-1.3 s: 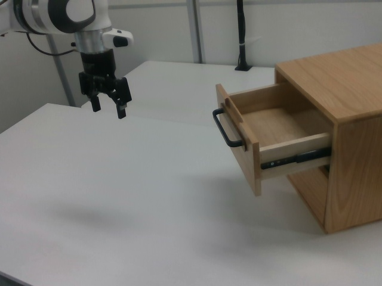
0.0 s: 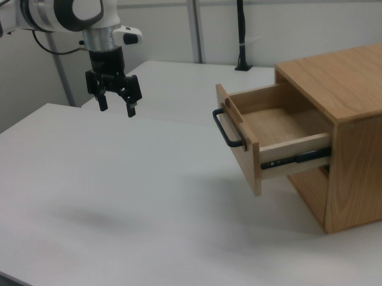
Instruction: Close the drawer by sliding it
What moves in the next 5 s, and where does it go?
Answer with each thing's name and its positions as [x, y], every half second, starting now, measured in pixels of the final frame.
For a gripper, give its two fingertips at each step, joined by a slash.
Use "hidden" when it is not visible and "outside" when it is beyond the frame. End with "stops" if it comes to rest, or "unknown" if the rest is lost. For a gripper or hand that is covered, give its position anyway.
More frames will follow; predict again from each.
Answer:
wooden drawer with black handle: [276, 131] [276, 131] [276, 131] [276, 131] [276, 131] [276, 131] [297, 126] [326, 120] [335, 118] [341, 117] [341, 117]
gripper: [132, 117]/[107, 111] [139, 119]/[113, 114] [138, 119]/[114, 113] [129, 119]/[123, 116] [161, 113]/[160, 111] [202, 134]/[202, 133] [235, 133]/[235, 132] [272, 129]/[271, 128] [293, 129]/[292, 128] [278, 128]/[277, 126] [187, 118]/[178, 114]

